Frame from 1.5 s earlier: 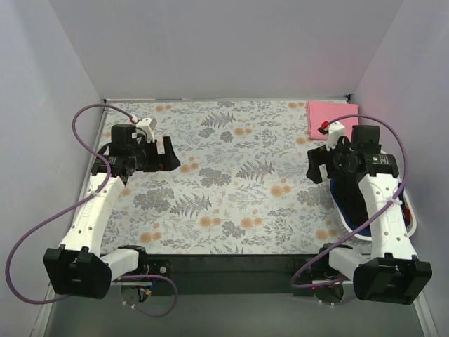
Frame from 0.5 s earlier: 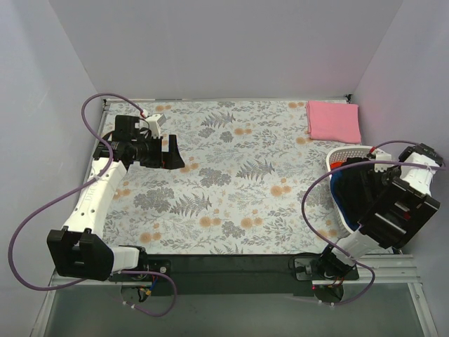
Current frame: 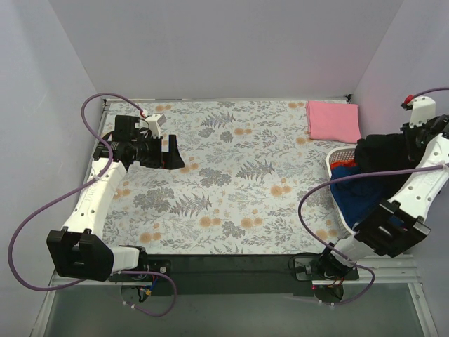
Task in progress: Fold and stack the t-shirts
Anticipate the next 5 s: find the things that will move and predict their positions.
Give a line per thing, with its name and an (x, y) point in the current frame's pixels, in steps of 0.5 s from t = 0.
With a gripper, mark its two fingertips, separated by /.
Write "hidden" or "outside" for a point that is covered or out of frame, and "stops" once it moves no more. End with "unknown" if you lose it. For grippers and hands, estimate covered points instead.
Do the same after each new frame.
black t-shirt: (387, 163) (332, 168) (276, 173) (253, 176) (253, 176) (253, 176) (245, 170) (229, 158) (222, 155) (222, 157) (224, 148)
robot's left gripper: (163, 162)/(185, 164) (159, 159)/(181, 159) (160, 149)/(181, 149) (197, 172)/(212, 185) (213, 151)/(227, 163) (209, 135)/(224, 140) (222, 143)/(224, 144) (191, 114)/(192, 114) (186, 135)/(187, 135) (185, 136)/(186, 136) (180, 131)/(181, 131)
robot's right gripper: (404, 154)/(404, 154) (335, 109)/(335, 109) (250, 154)/(256, 135) (272, 174)/(282, 165) (282, 191)/(291, 185) (286, 194)/(291, 190) (290, 192)/(290, 192) (297, 152)/(297, 152) (268, 171)/(274, 165) (260, 173)/(267, 167) (261, 168)/(261, 168)

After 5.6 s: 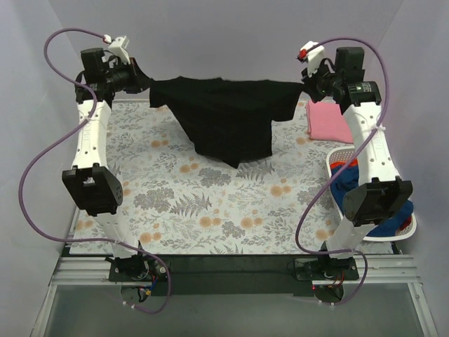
black t-shirt: (229, 114) (219, 153) (218, 171) (217, 171) (215, 170) (209, 168) (206, 168) (205, 170) (206, 177) (208, 185) (208, 185)
robot's left gripper: (152, 82)/(153, 82) (148, 178)/(160, 182) (164, 179)/(174, 187) (227, 171)/(229, 179) (248, 180)/(247, 192) (260, 178)/(259, 195) (264, 182)/(264, 184) (240, 134)/(241, 136) (164, 110)/(166, 110) (162, 129)/(163, 130) (162, 129)/(163, 130)
robot's right gripper: (304, 89)/(304, 89) (303, 183)/(303, 183) (302, 196)/(302, 196) (298, 190)/(298, 190) (290, 193)/(290, 193) (270, 186)/(270, 186) (258, 179)/(258, 179) (284, 135)/(293, 121) (284, 165)/(292, 153) (265, 207)/(268, 199) (255, 220)/(260, 210)

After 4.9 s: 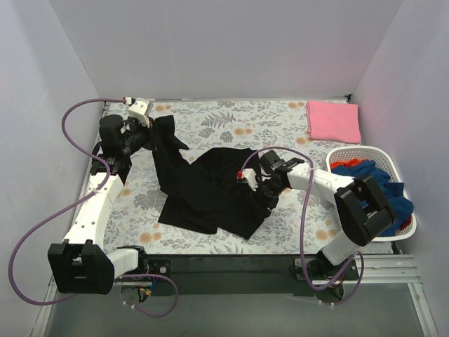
black t-shirt: (208, 185) (208, 185) (208, 184) (207, 183) (206, 169) (206, 154) (207, 167) (208, 168) (207, 168) (202, 155) (202, 115)
robot's left gripper: (162, 129)/(163, 130) (160, 129)/(162, 129) (151, 127)/(153, 128) (153, 128)/(154, 128) (144, 110)/(145, 111) (146, 107)/(148, 108) (152, 125)/(154, 125) (154, 127)/(156, 127) (154, 128)/(156, 128) (149, 118)/(151, 118) (124, 71)/(125, 71)
robot's right gripper: (257, 219)/(261, 210) (253, 217)/(254, 213) (266, 216)/(266, 214) (269, 217)/(269, 217) (277, 165)/(277, 165) (284, 153)/(284, 153) (278, 204)/(278, 204) (273, 211)/(275, 200) (270, 213)/(273, 201) (278, 187)/(278, 187) (305, 83)/(305, 83)

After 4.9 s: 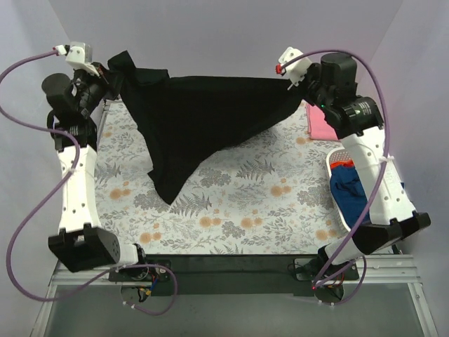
black t-shirt: (197, 116) (224, 112) (216, 161) (209, 184) (209, 180) (210, 182) (213, 186) (214, 196) stops
robot's left gripper: (121, 70)/(123, 71) (47, 81)/(51, 82) (100, 73)/(103, 73) (143, 107)/(149, 107) (135, 110)/(149, 110) (152, 128)/(156, 128) (149, 146)/(154, 145) (145, 158)/(151, 157) (170, 125)/(183, 128) (170, 138)/(185, 141) (180, 128)/(182, 128)
robot's right gripper: (307, 81)/(307, 81) (417, 56)/(417, 56) (324, 73)/(324, 73) (283, 121)/(289, 110) (282, 129)/(295, 110) (274, 148)/(277, 144) (281, 161)/(282, 159) (289, 182)/(289, 181) (281, 164)/(282, 163) (280, 171)/(281, 169) (280, 176)/(281, 175)

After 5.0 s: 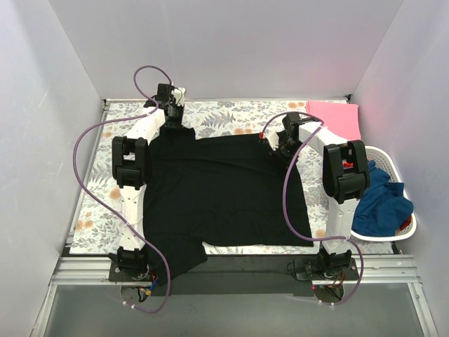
black t-shirt: (217, 197) (217, 197) (216, 196) (217, 191) (219, 184) (219, 184) (219, 184) (212, 171) stops
robot's left gripper: (180, 128)/(182, 128) (177, 124)/(185, 124) (169, 125)/(177, 125) (169, 119)/(178, 119) (147, 107)/(163, 107) (157, 118)/(161, 118) (156, 139)/(158, 138) (143, 128)/(148, 128) (134, 134)/(143, 134) (144, 171)/(150, 170) (135, 167)/(139, 166)
robot's right gripper: (280, 176)/(281, 175) (280, 175)/(281, 174) (274, 163)/(275, 161) (276, 159)/(277, 158) (280, 150)/(283, 148) (279, 149)/(281, 148) (280, 155)/(282, 153) (273, 145)/(276, 143) (277, 150)/(283, 145) (283, 179)/(285, 177) (282, 178)/(284, 177)

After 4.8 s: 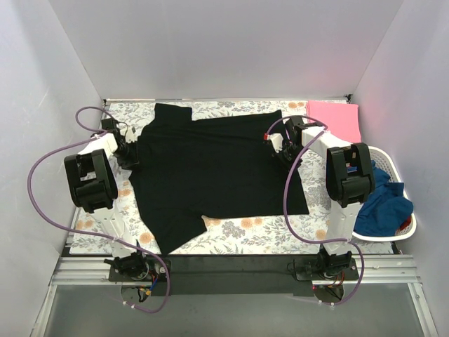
robot's left gripper: (137, 170)/(141, 169) (131, 159)/(144, 158) (142, 194)/(152, 200) (145, 205)/(154, 212) (146, 209)/(155, 219) (148, 219)/(154, 233) (150, 218)/(154, 228) (152, 224)/(153, 225) (151, 214)/(155, 223) (152, 223)/(157, 233) (154, 229)/(155, 230)
robot's right gripper: (283, 179)/(284, 178) (277, 178)/(282, 173) (296, 204)/(298, 197) (296, 217)/(297, 210) (298, 214)/(298, 212) (298, 212)/(298, 212) (297, 212)/(297, 212) (293, 209)/(293, 209) (296, 206)/(296, 206) stops

